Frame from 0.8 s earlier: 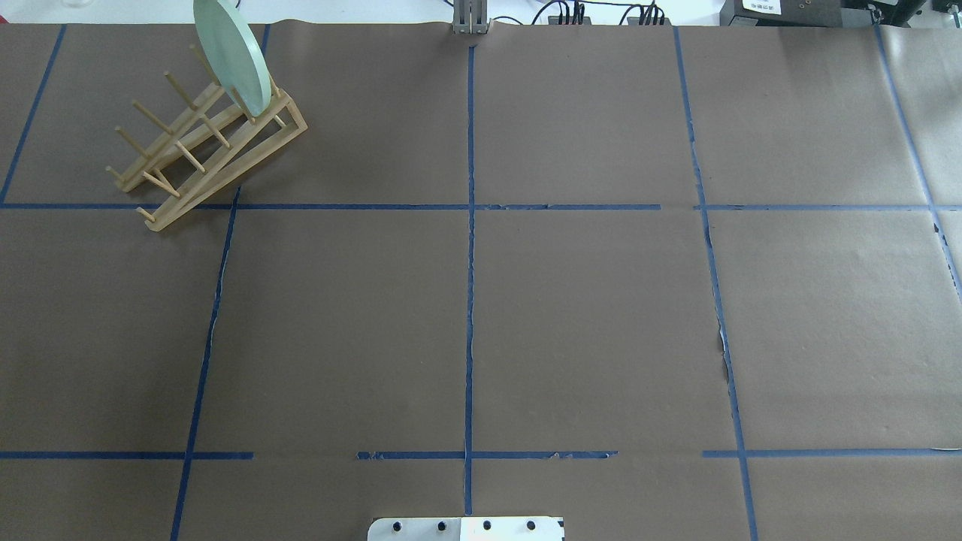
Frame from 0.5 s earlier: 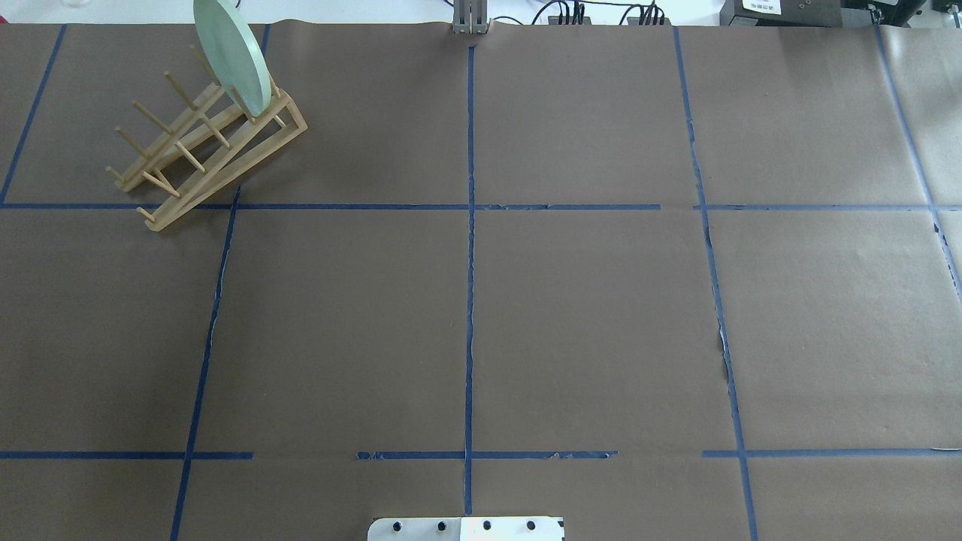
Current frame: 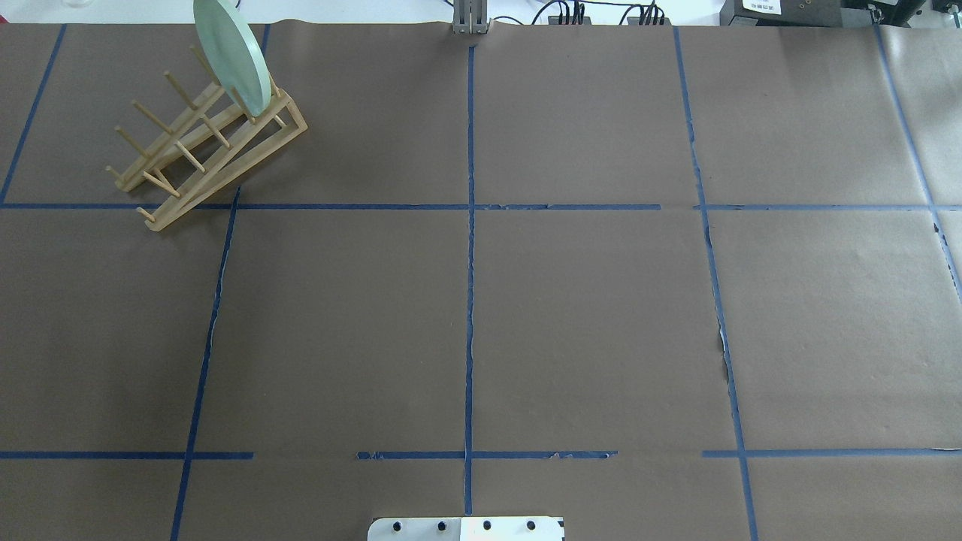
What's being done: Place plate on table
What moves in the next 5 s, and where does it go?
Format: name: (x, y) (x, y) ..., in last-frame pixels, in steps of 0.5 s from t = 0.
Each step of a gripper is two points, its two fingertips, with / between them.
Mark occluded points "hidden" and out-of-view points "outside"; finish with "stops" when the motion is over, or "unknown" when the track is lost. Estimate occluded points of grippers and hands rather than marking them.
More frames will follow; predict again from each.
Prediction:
pale green plate: (231, 53) (231, 53) (231, 53) (231, 53) (231, 53) (231, 53) (231, 53) (232, 22) (259, 20) (320, 82) (345, 185)
robot's left gripper: outside outside outside (81, 25)/outside (173, 28)/outside (217, 31)/outside (225, 12)/outside outside outside (345, 12)/(346, 10) (389, 139)/(390, 138)

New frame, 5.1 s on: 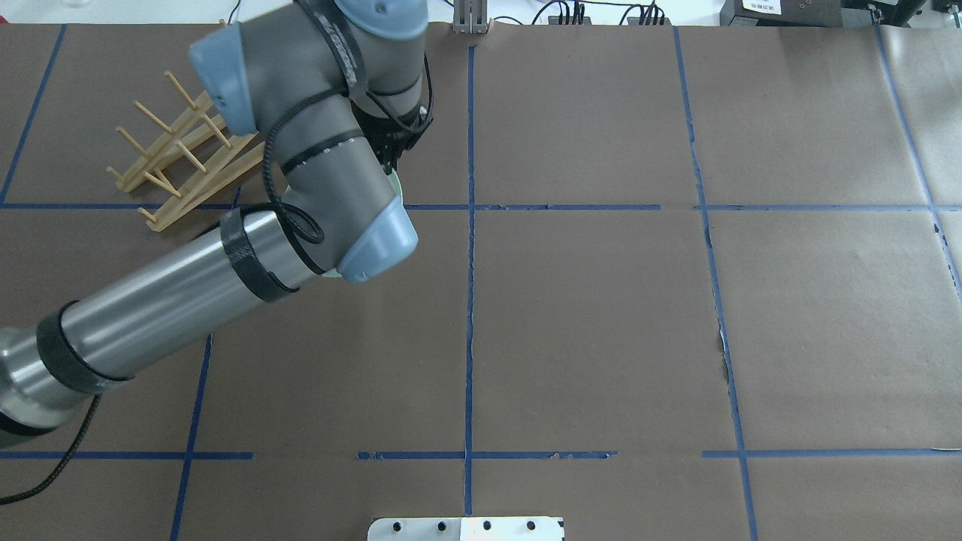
pale green plate: (344, 209) (333, 303) (337, 333) stops
robot's left gripper: (387, 169)/(388, 168) (384, 275)/(385, 274) (387, 304)/(388, 304) (370, 296)/(403, 285) (259, 178)/(327, 171) outside/(21, 74) outside outside outside outside outside

